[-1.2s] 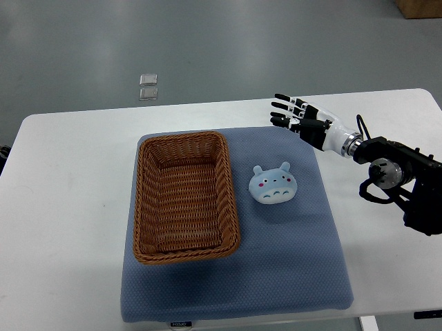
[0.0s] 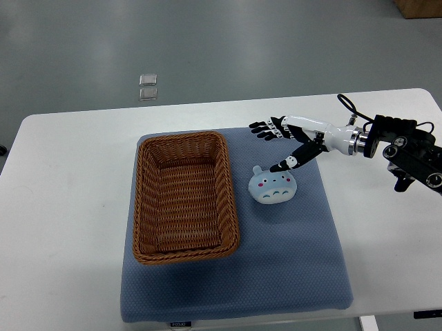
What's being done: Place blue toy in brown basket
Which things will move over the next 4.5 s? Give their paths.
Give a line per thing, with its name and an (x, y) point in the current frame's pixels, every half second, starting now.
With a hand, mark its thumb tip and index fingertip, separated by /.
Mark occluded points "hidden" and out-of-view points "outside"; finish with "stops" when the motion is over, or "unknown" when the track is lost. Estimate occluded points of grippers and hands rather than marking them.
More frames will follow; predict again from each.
blue plush toy: (273, 185) (272, 185) (271, 184) (261, 172) (249, 157) (226, 162) (196, 179) (165, 197) stops
robot hand: (271, 169)/(257, 136) (274, 180)/(258, 150) (278, 191)/(260, 164) (268, 179)/(253, 155) (255, 160)/(243, 139) (235, 165)/(220, 140) (210, 187)/(188, 151) (185, 209)/(156, 163) (217, 159)/(203, 115) (259, 126)/(260, 96)

